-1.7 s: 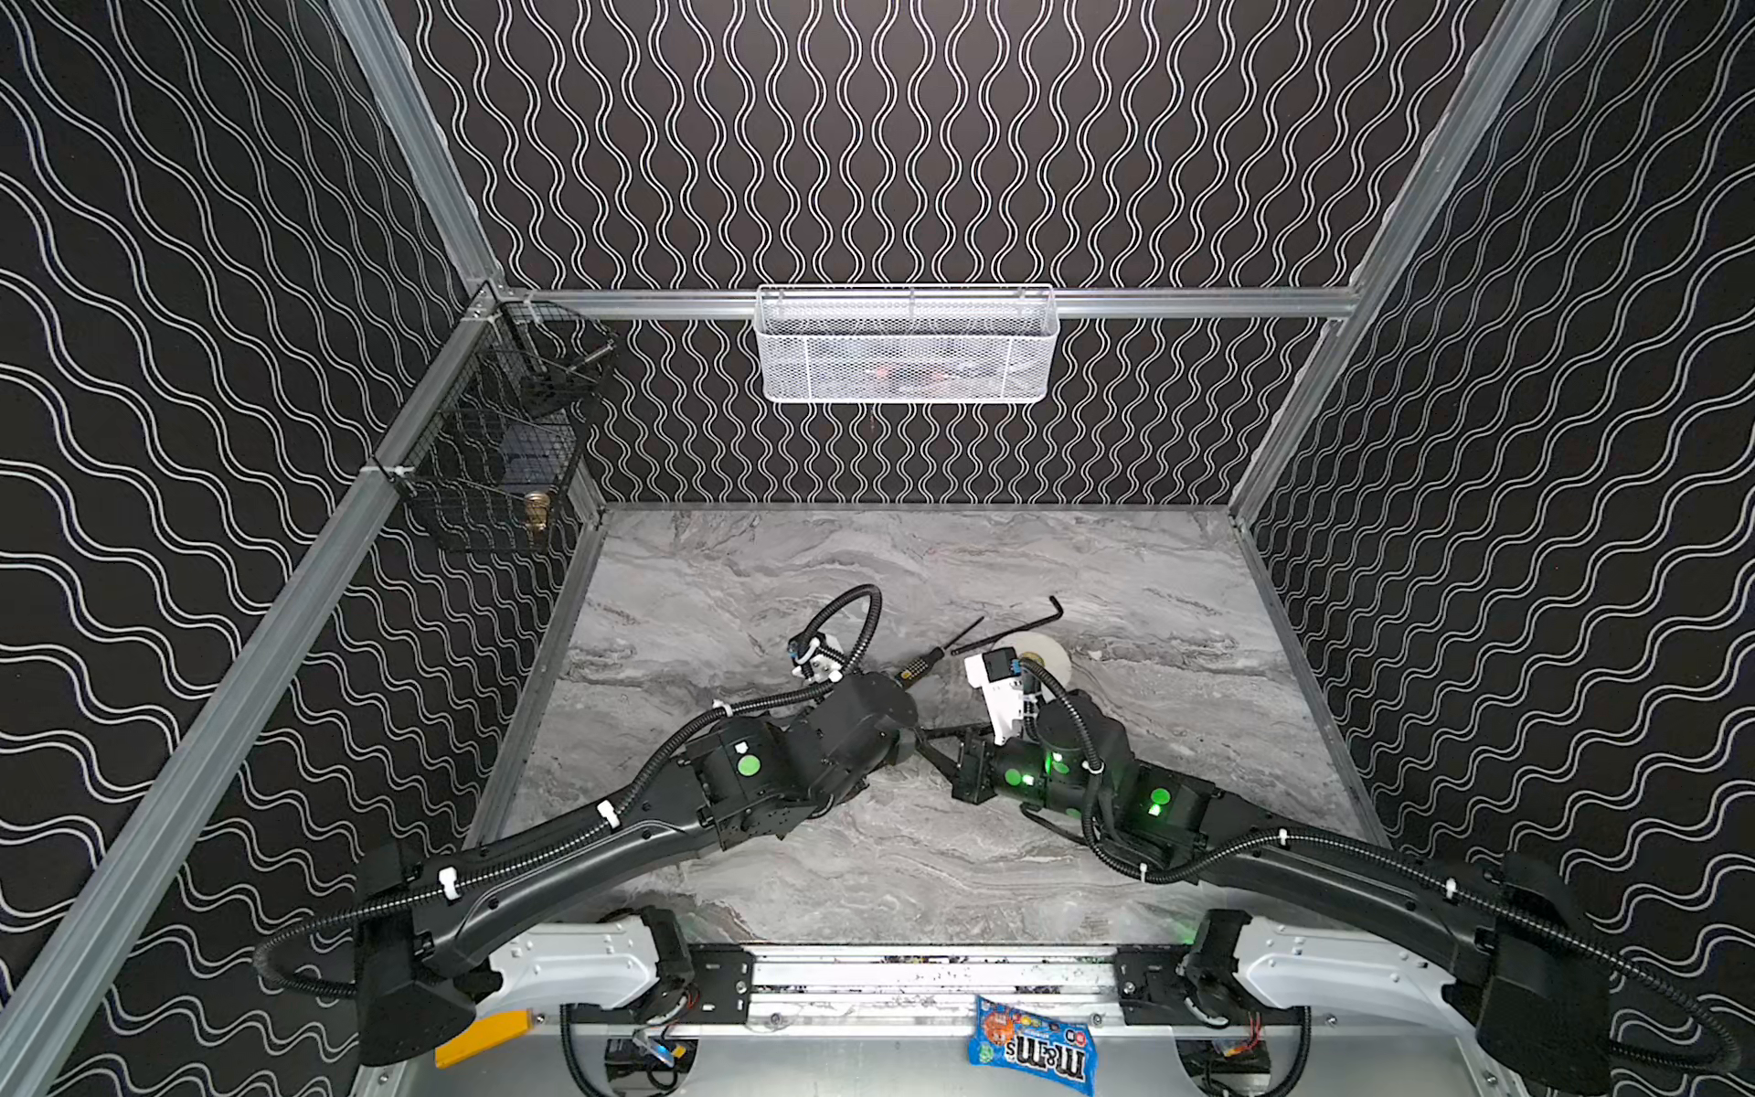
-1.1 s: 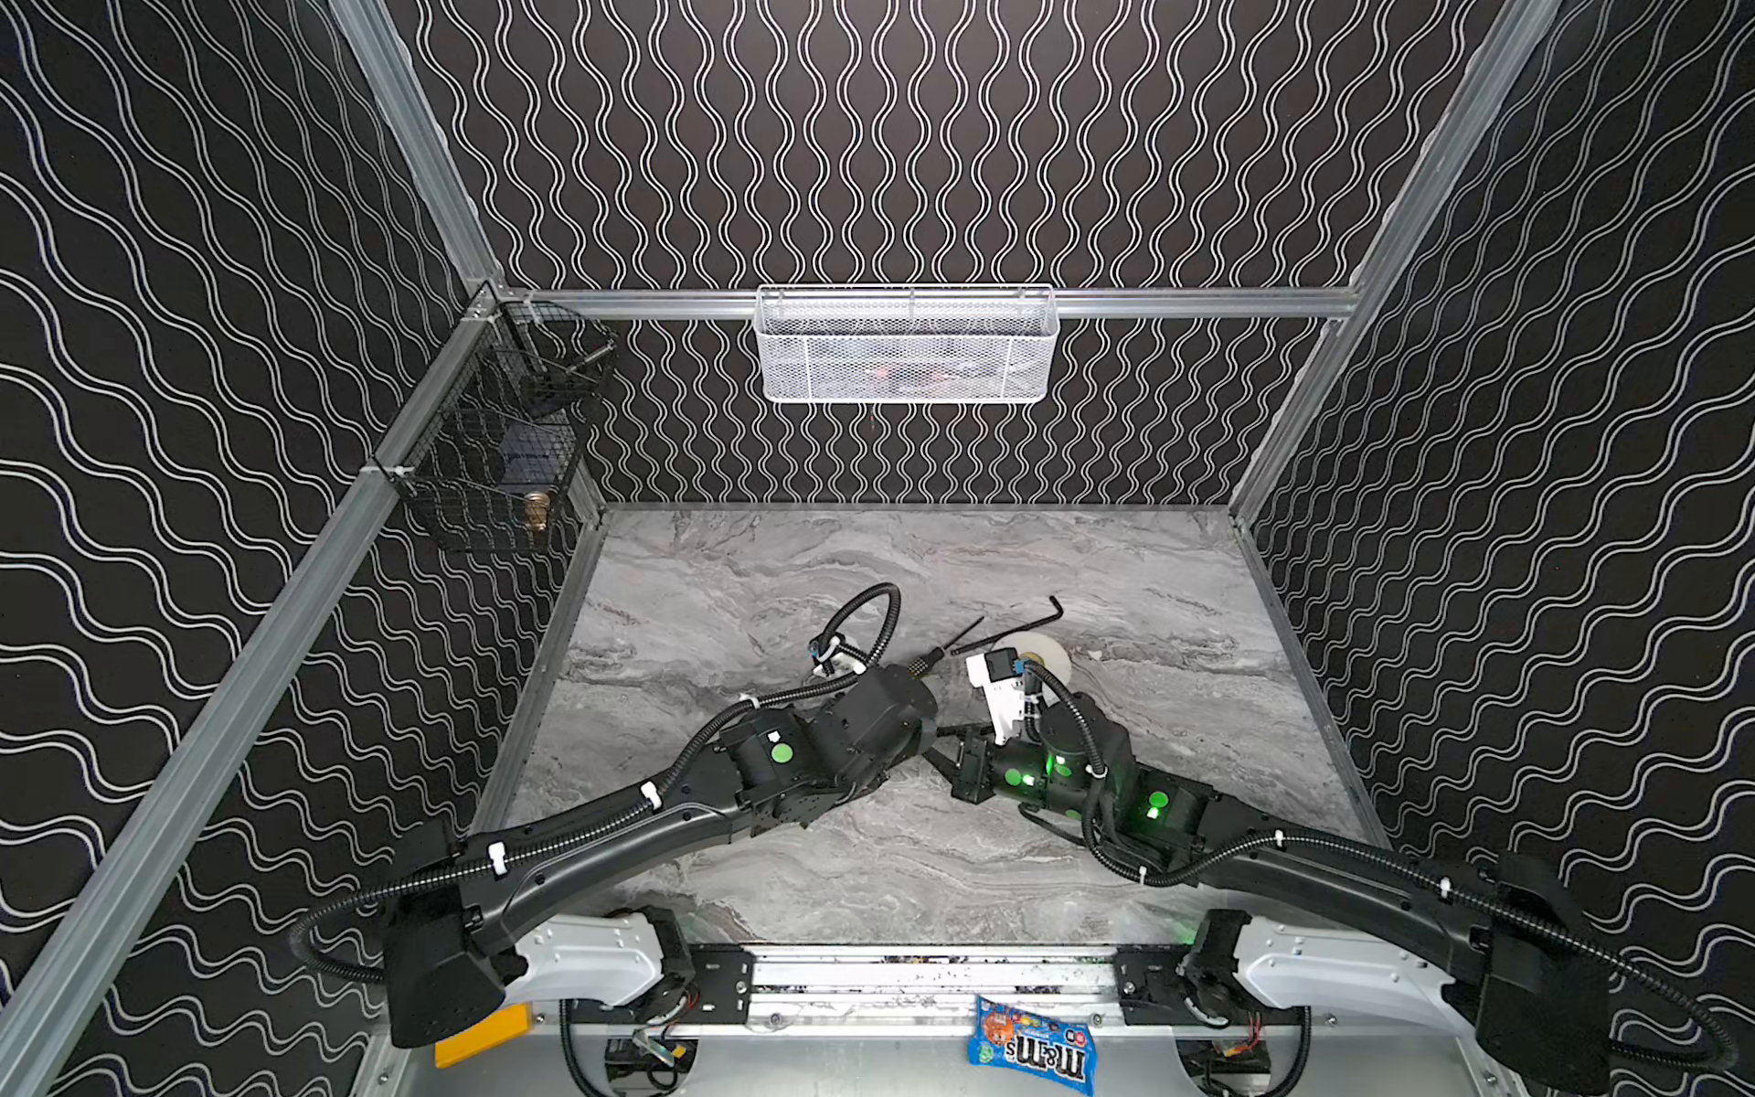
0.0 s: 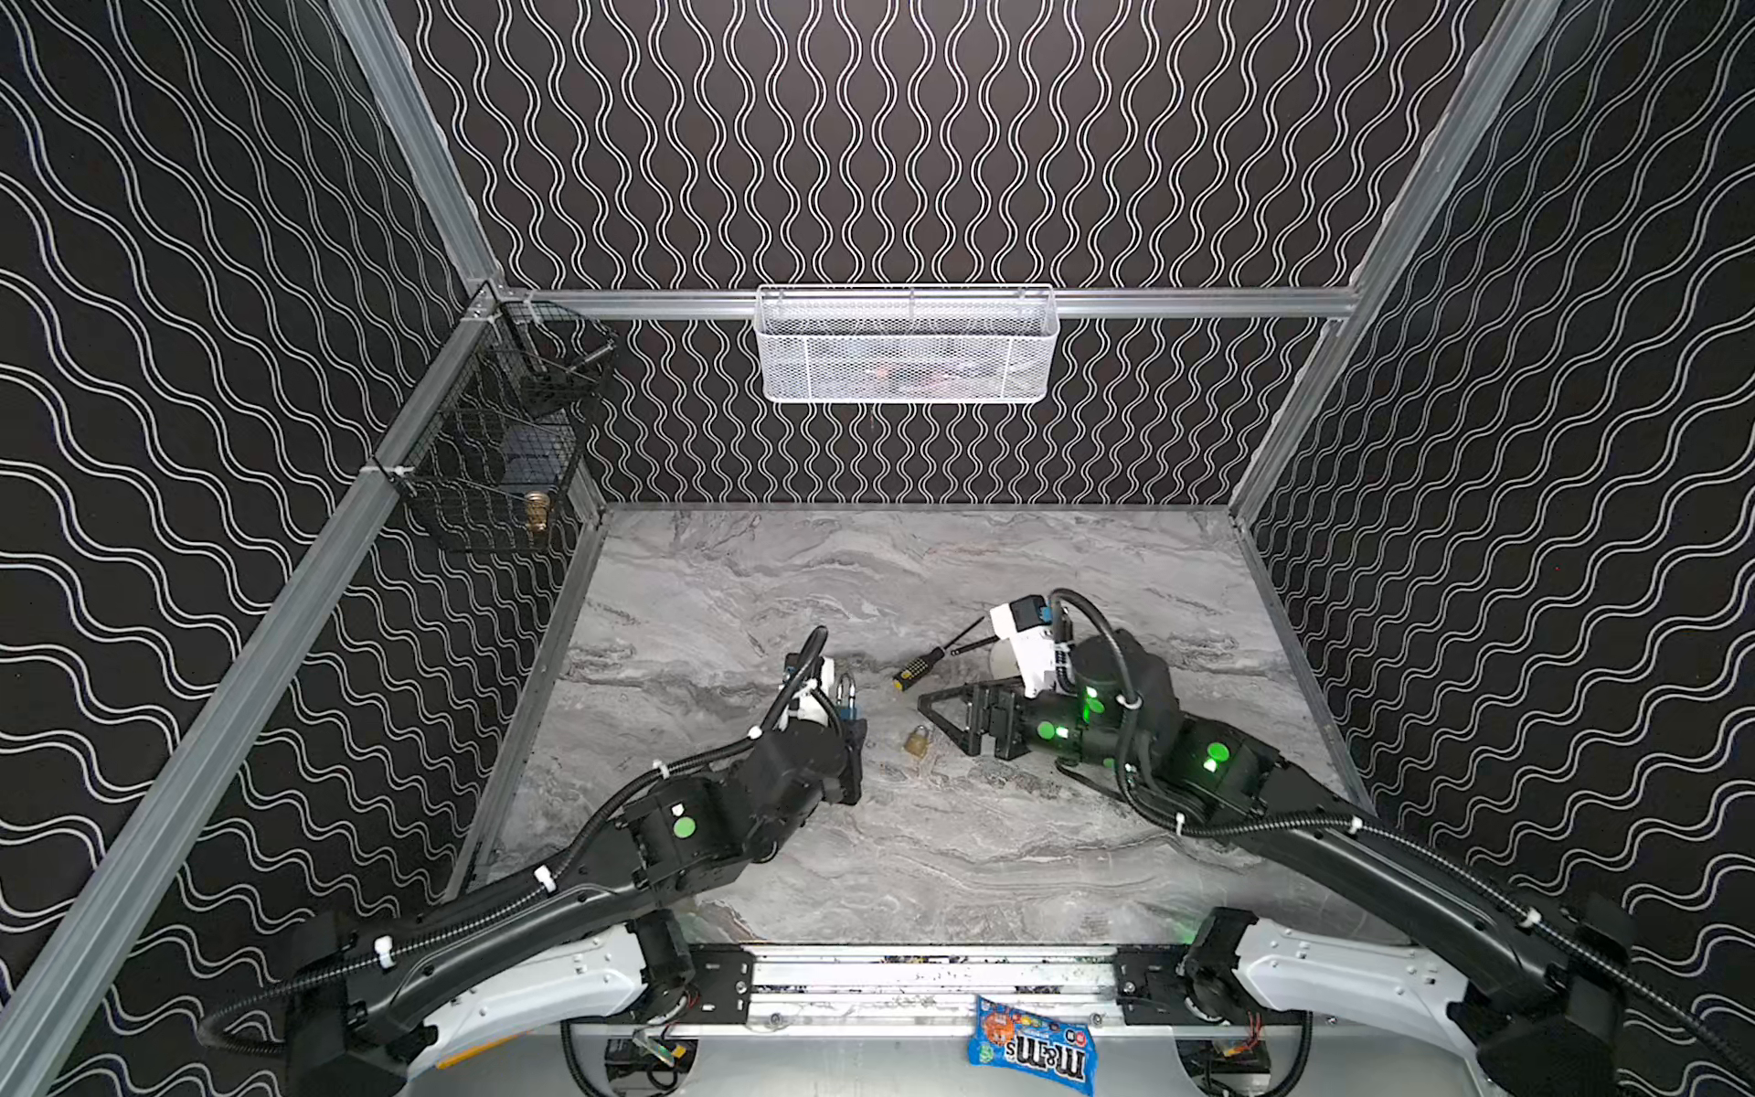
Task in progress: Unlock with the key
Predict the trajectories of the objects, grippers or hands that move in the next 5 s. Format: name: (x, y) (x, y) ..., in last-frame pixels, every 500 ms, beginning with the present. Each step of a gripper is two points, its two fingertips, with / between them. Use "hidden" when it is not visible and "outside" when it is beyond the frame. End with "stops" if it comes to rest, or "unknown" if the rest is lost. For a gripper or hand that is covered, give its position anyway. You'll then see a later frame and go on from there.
blue padlock: (847, 708) (879, 721) (888, 724) (893, 731) (891, 729) (888, 727) hidden hidden hidden hidden (814, 809)
left gripper: (861, 721)/(836, 719) (891, 733)/(868, 721) (897, 737)/(875, 723) (899, 742)/(877, 728) (898, 742)/(876, 728) (884, 763)/(862, 751) (836, 839)/(812, 831) (829, 835)/(800, 829) (829, 831)/(796, 825) (837, 824)/(796, 812) (801, 790)/(787, 746)
right gripper: (919, 697)/(919, 708) (891, 676)/(898, 692) (892, 674)/(901, 691) (914, 688)/(918, 704) (920, 699)/(923, 715) (926, 710)/(929, 724) (935, 721)/(938, 732) (937, 725)/(940, 734) (937, 724)/(940, 733) (922, 712)/(927, 725) (869, 705)/(872, 732)

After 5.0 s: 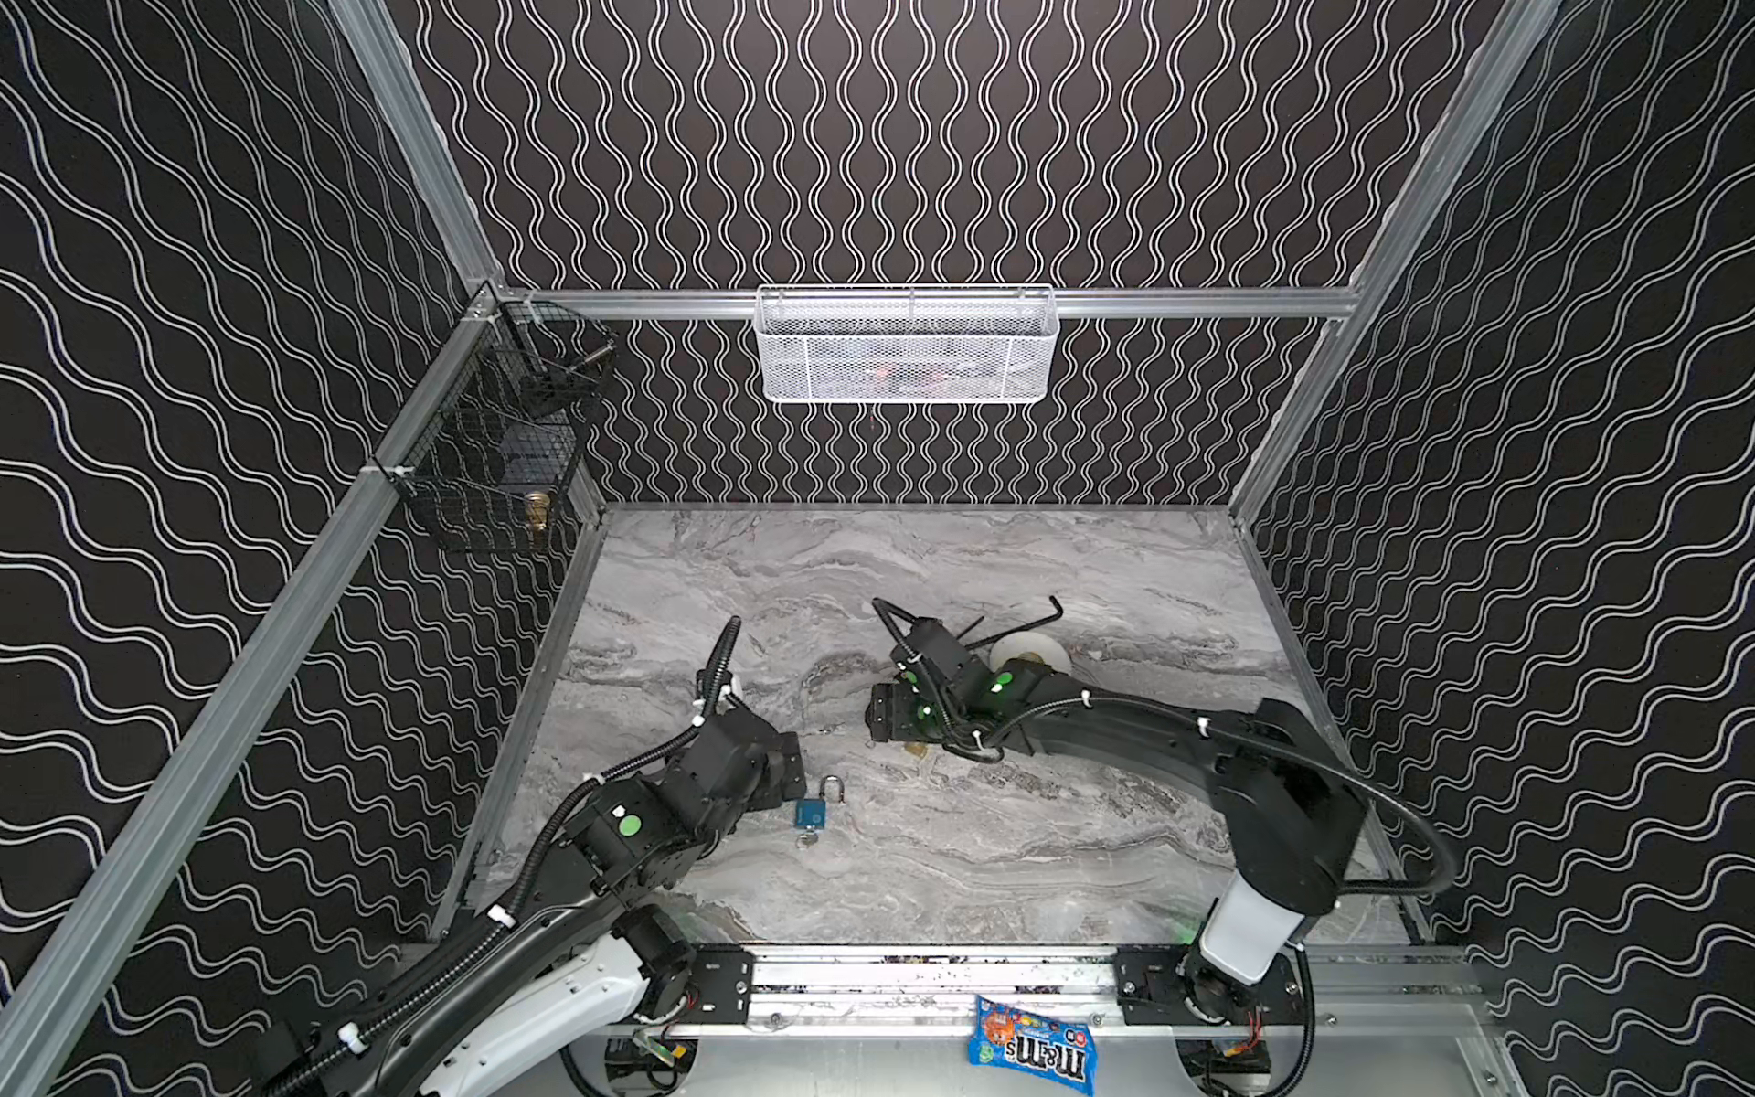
left gripper: (801, 790)/(787, 746) (773, 762)/(757, 721) (761, 742)/(740, 698) (764, 738)/(742, 694) (767, 738)/(745, 694) (774, 740)/(755, 696) (778, 740)/(759, 697) (783, 738)/(764, 694) (823, 740)/(815, 701) (872, 743)/(877, 710) (894, 740)/(905, 708)
right gripper: (869, 705)/(872, 732) (828, 705)/(831, 737) (802, 707)/(816, 742) (800, 712)/(825, 752) (816, 722)/(835, 754) (831, 735)/(841, 752) (838, 742)/(844, 751) (850, 748)/(856, 756) (876, 745)/(882, 754) (905, 740)/(910, 751) (905, 749)/(908, 757)

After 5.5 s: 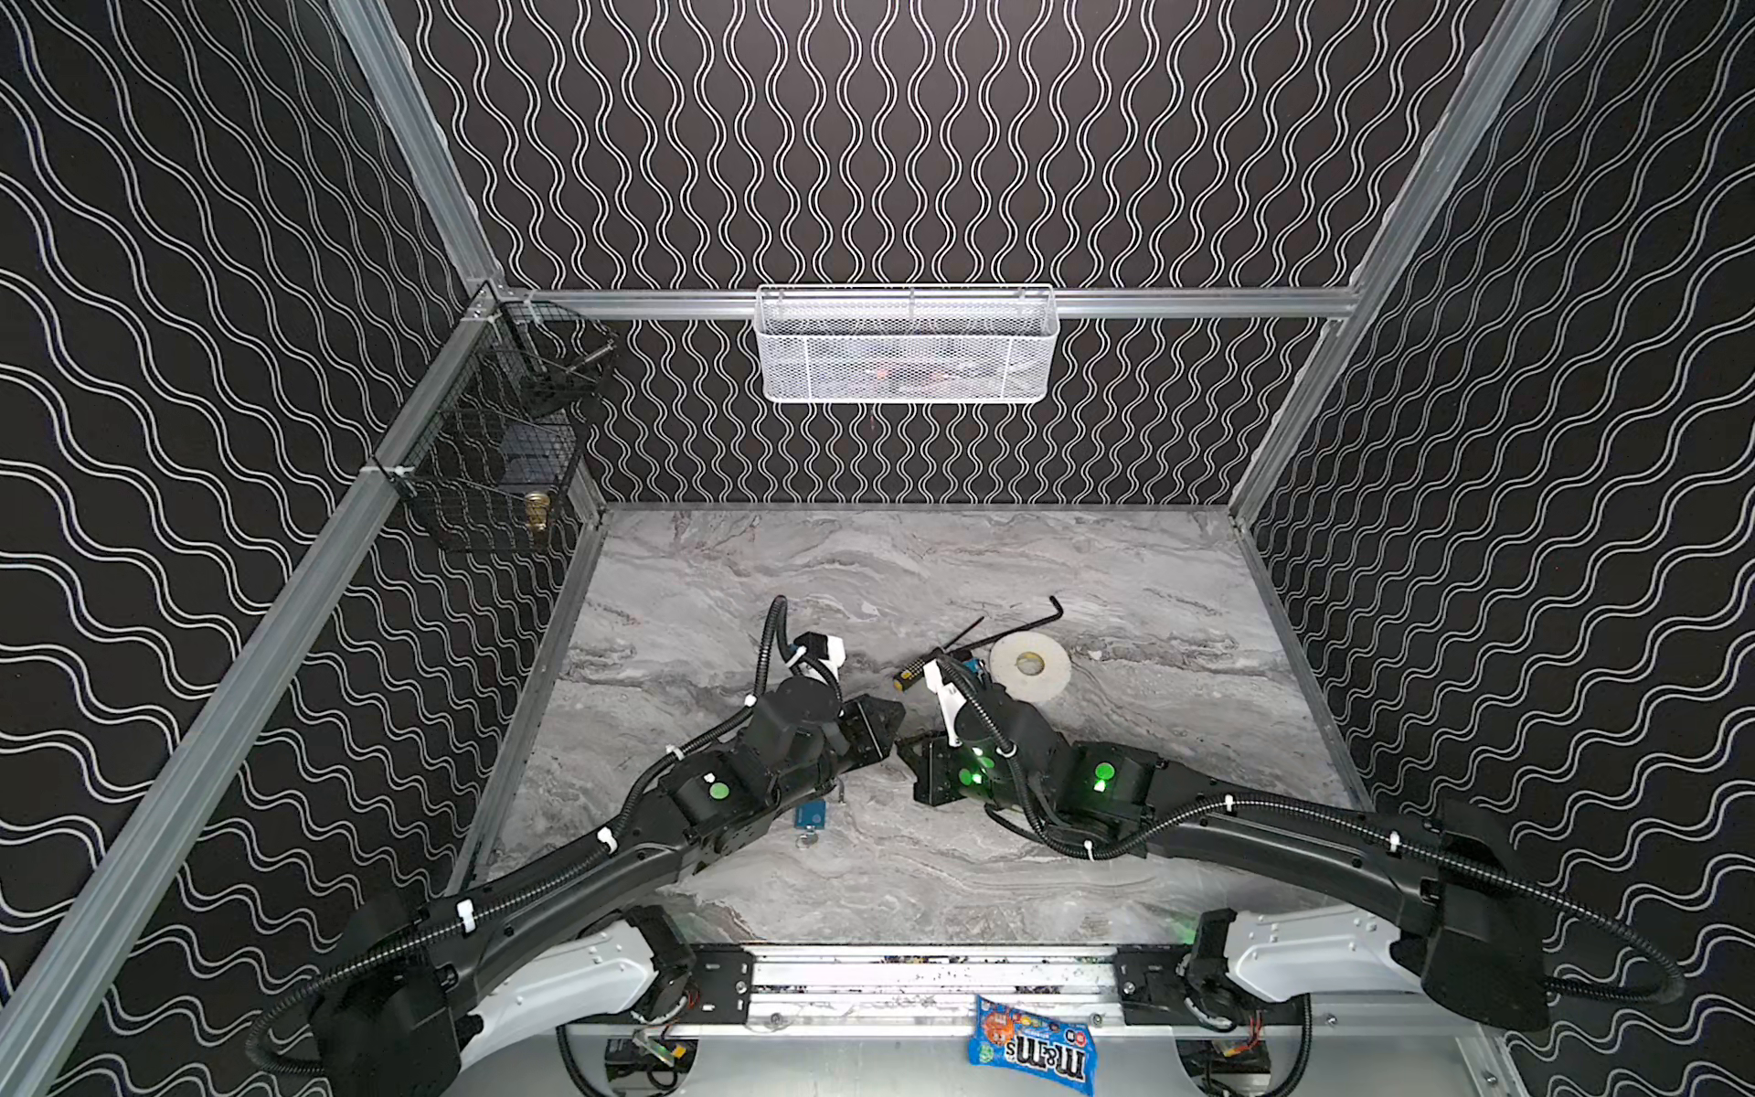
small silver key: hidden hidden hidden (930, 705) (922, 695) (920, 691) (921, 689) (924, 686) (946, 694) (971, 751) (987, 782)
left gripper: (891, 738)/(902, 705) (888, 740)/(899, 708) (897, 717)/(908, 686) (906, 693)/(917, 665) (914, 684)/(926, 659) (918, 681)/(931, 656) (919, 680)/(935, 653) (921, 678)/(937, 653) (919, 673)/(933, 648) (934, 722)/(921, 706) (943, 754)/(908, 743)
right gripper: (897, 743)/(899, 751) (897, 740)/(899, 749) (914, 723)/(916, 730) (932, 706)/(932, 711) (927, 692)/(927, 700) (926, 688)/(926, 695) (927, 686)/(927, 694) (929, 683)/(929, 692) (949, 698)/(949, 706) (976, 753)/(976, 761) (990, 779)/(993, 787)

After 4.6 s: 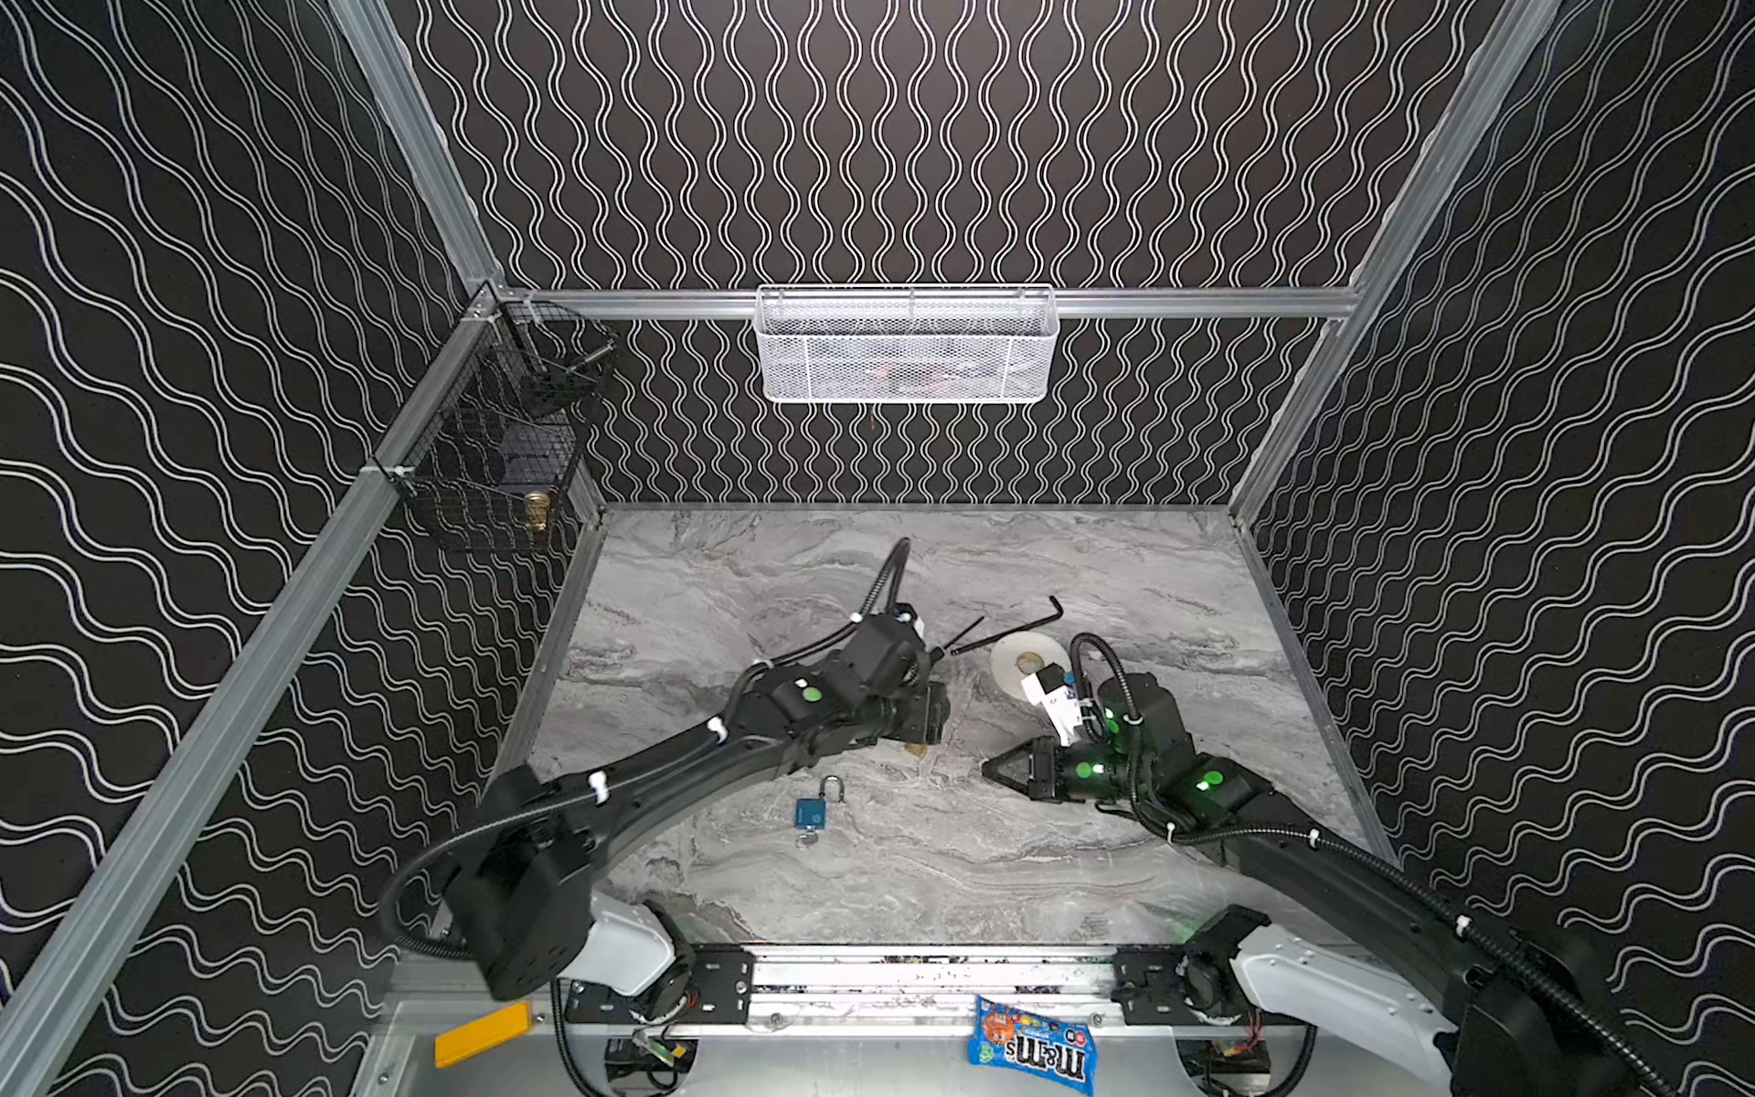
small silver key: (976, 765) (988, 783) (990, 787) (987, 790) (984, 793) (983, 792) (978, 791) (943, 793) (888, 790) (869, 779) (867, 776)
left gripper: (938, 735)/(919, 721) (944, 755)/(906, 744) (946, 760)/(897, 749) (941, 759)/(897, 749) (929, 754)/(908, 748) (924, 753)/(908, 747) (908, 762)/(894, 754) (892, 764)/(880, 754) (880, 760)/(869, 749) stops
right gripper: (982, 765)/(982, 773) (991, 780)/(993, 788) (995, 784)/(995, 793) (992, 788)/(992, 796) (990, 790)/(990, 798) (989, 789)/(989, 798) (984, 788)/(984, 796) (949, 790)/(949, 799) (894, 787)/(894, 795) (875, 776)/(875, 784) (869, 773)/(872, 782)

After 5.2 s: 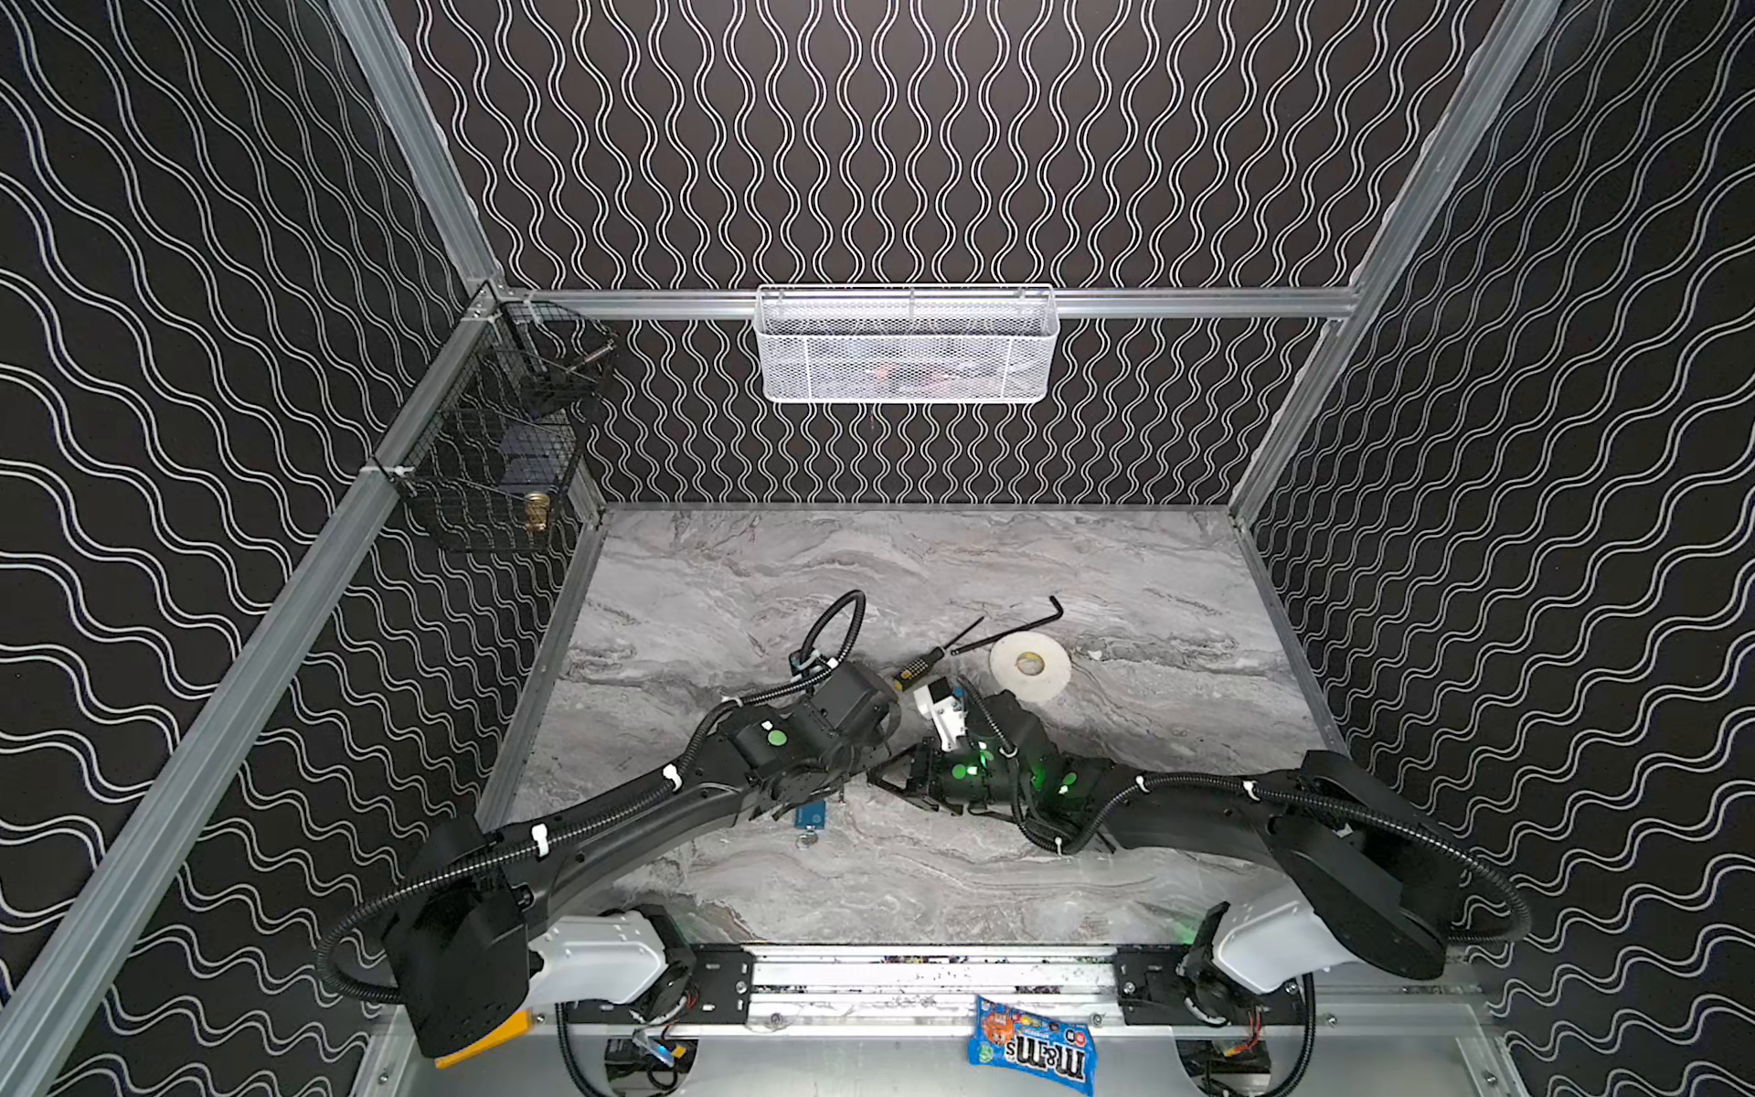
right gripper: (867, 771)/(869, 779) (868, 765)/(871, 773) (869, 760)/(872, 768) (874, 758)/(875, 766) (877, 756)/(877, 764) (877, 750)/(877, 760) (882, 744)/(882, 755) (889, 739)/(889, 750) stops

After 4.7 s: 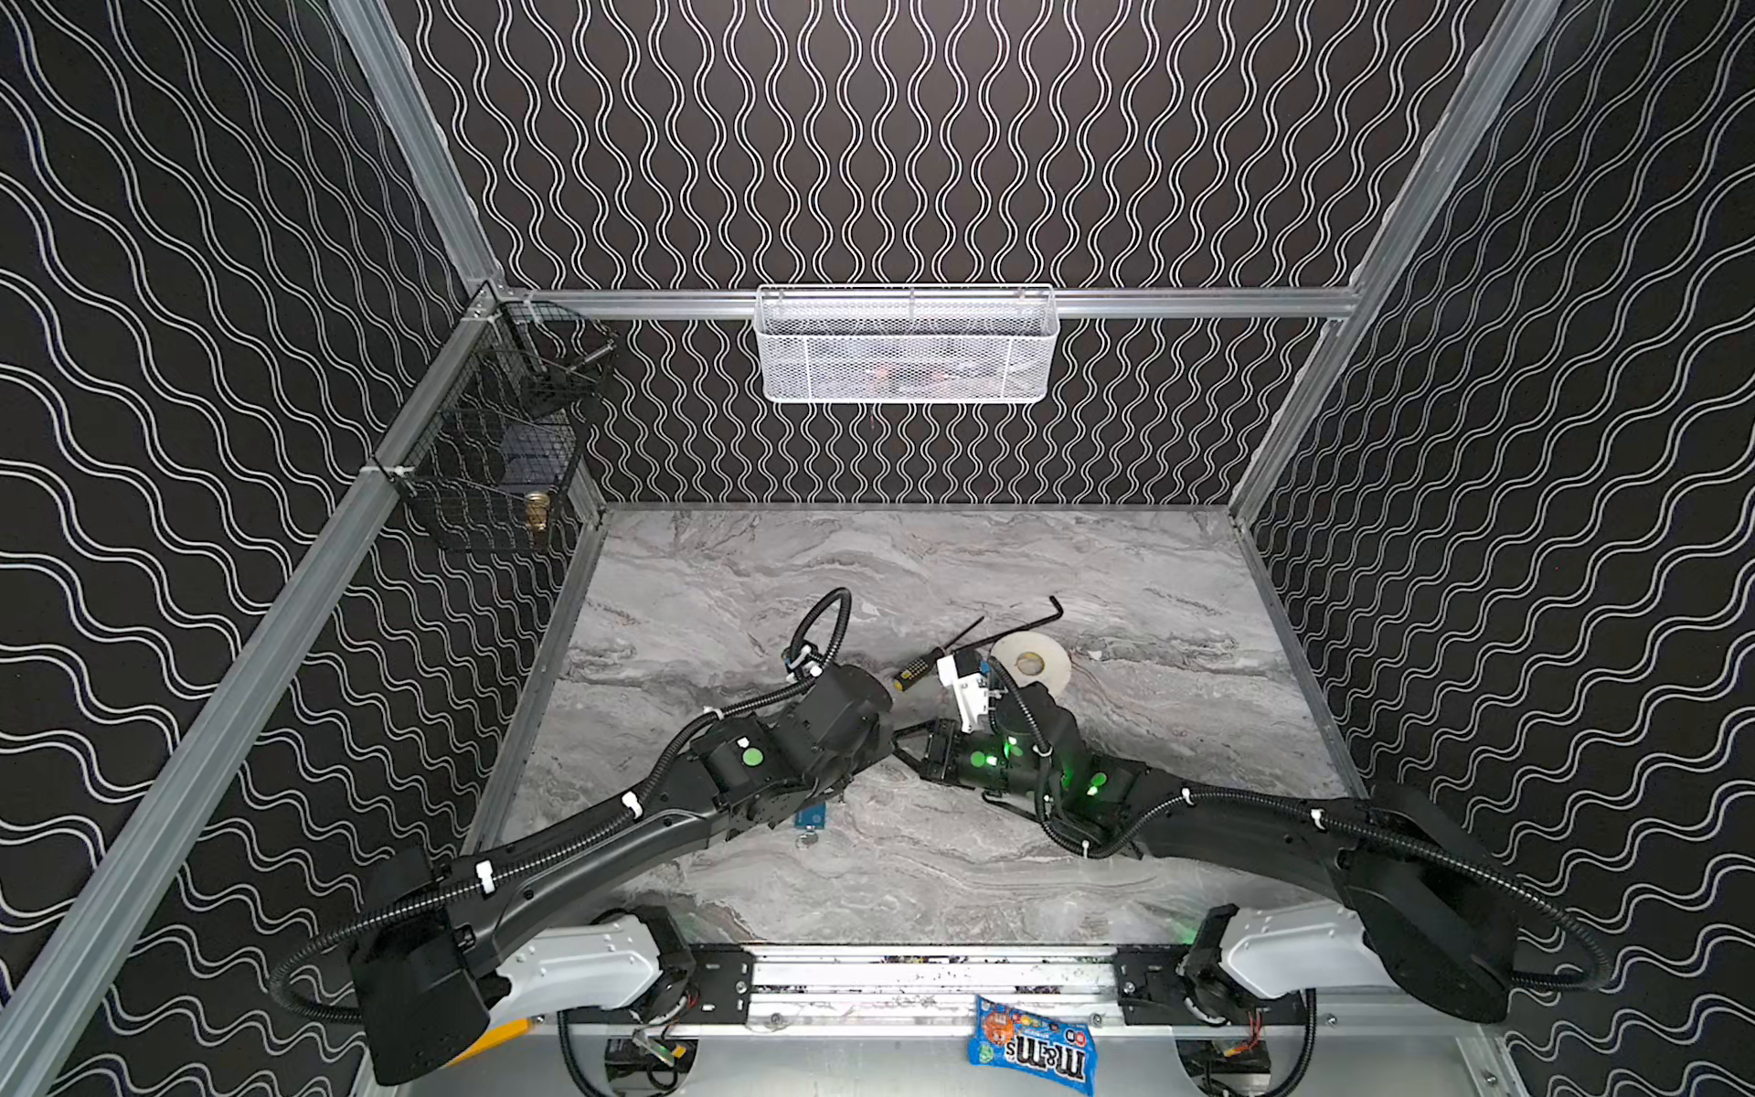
left gripper: (886, 749)/(875, 738) (891, 742)/(880, 731) (891, 739)/(880, 728) (888, 739)/(877, 728) (888, 738)/(877, 727) (892, 727)/(884, 713) (895, 713)/(889, 699) (900, 701)/(893, 686) (891, 698)/(879, 685) (876, 714)/(861, 705) (869, 727)/(852, 717)
right gripper: (891, 738)/(891, 749) (895, 732)/(895, 742) (893, 731)/(893, 740) (888, 730)/(888, 741) (888, 727)/(888, 738) (889, 719)/(889, 728) (893, 708)/(893, 719) (899, 694)/(899, 705) (902, 702)/(902, 713) (894, 712)/(896, 723) (870, 700)/(873, 713)

